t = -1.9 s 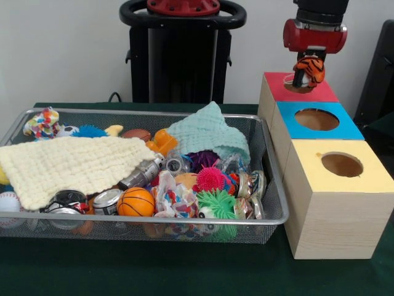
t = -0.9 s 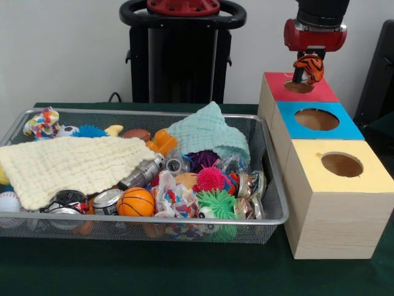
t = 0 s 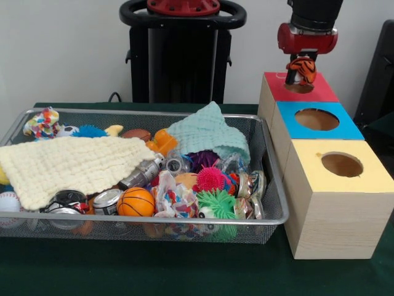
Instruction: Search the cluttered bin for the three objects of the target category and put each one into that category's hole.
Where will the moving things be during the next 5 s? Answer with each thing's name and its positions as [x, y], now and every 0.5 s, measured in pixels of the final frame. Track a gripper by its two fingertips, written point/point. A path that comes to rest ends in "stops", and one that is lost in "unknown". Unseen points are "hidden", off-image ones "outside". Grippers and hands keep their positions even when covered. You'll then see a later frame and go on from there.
orange striped tiger plush toy: [303, 70] [300, 77] [299, 79] [300, 78] [302, 79] [303, 82] stops
gripper: [296, 83]/[291, 84] [292, 90]/[287, 91] [292, 90]/[287, 90] [293, 89]/[289, 90] [296, 90]/[291, 90] [297, 96]/[293, 96] [296, 97]/[292, 97] [296, 97]/[291, 97] [293, 99]/[289, 99] [295, 99]/[284, 100] [295, 99]/[284, 100]

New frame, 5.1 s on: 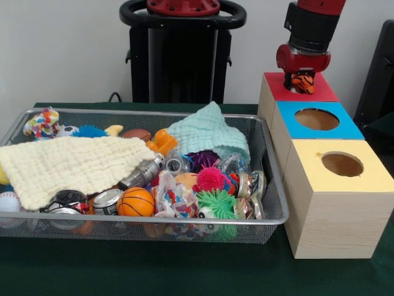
orange striped tiger plush toy: [302, 84] [302, 84] [302, 81] [303, 75] [303, 75] [303, 76] [303, 78] [303, 83] [303, 83] [303, 83] [299, 84]
gripper: [295, 99]/[284, 100] [296, 98]/[284, 99] [297, 92]/[286, 93] [299, 86]/[287, 86] [299, 86]/[287, 87] [299, 87]/[287, 87] [299, 87]/[287, 88] [299, 96]/[286, 96] [298, 96]/[286, 96] [298, 96]/[286, 96] [288, 99]/[285, 99]

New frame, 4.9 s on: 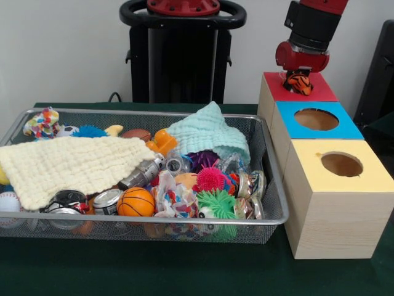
orange striped tiger plush toy: [299, 84] [299, 84] [299, 84] [299, 84] [300, 84] [300, 84] [301, 83] [304, 78] stops
gripper: [288, 99]/[285, 99] [288, 100]/[285, 99] [288, 100]/[285, 99] [288, 100]/[285, 99] [295, 100]/[283, 100] [295, 100]/[283, 100] [298, 96]/[285, 96] [301, 88]/[288, 89] stops

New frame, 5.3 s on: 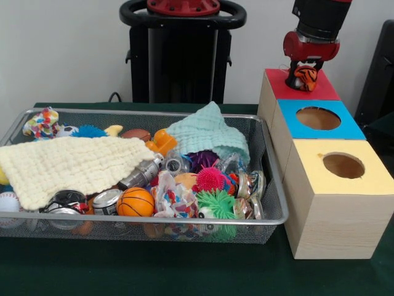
gripper: [302, 88]/[290, 89] [296, 89]/[294, 89] [295, 89]/[293, 89] [296, 88]/[294, 88] [296, 88]/[293, 88] [293, 90]/[291, 90] [294, 88]/[292, 88] [291, 89]/[289, 89] [290, 89]/[288, 89] [290, 89]/[288, 89] [297, 89]/[286, 89]

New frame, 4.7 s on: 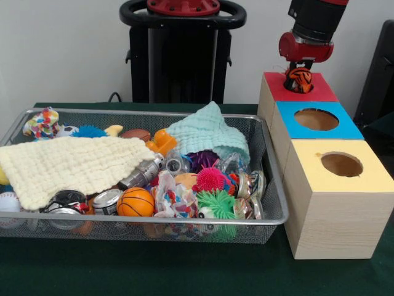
orange striped tiger plush toy: [300, 80] [302, 80] [302, 80] [303, 77] [293, 74] [288, 78] stops
gripper: [291, 89]/[288, 89] [297, 89]/[286, 89] [297, 89]/[286, 89] [299, 85]/[287, 85] [292, 75]/[276, 75] [292, 73]/[277, 72] [292, 73]/[277, 72] [292, 73]/[277, 72] [297, 71]/[282, 71] [299, 69]/[283, 68] [298, 66]/[283, 65]

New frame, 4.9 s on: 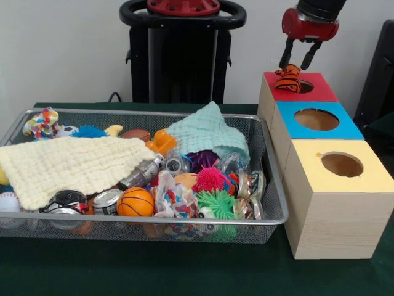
gripper: [298, 67]/[283, 67] [296, 65]/[281, 64] [290, 65]/[274, 64] [282, 64]/[276, 64] [278, 64]/[278, 64] [270, 73]/[270, 73] [265, 80]/[265, 80] [259, 80]/[259, 80] stops

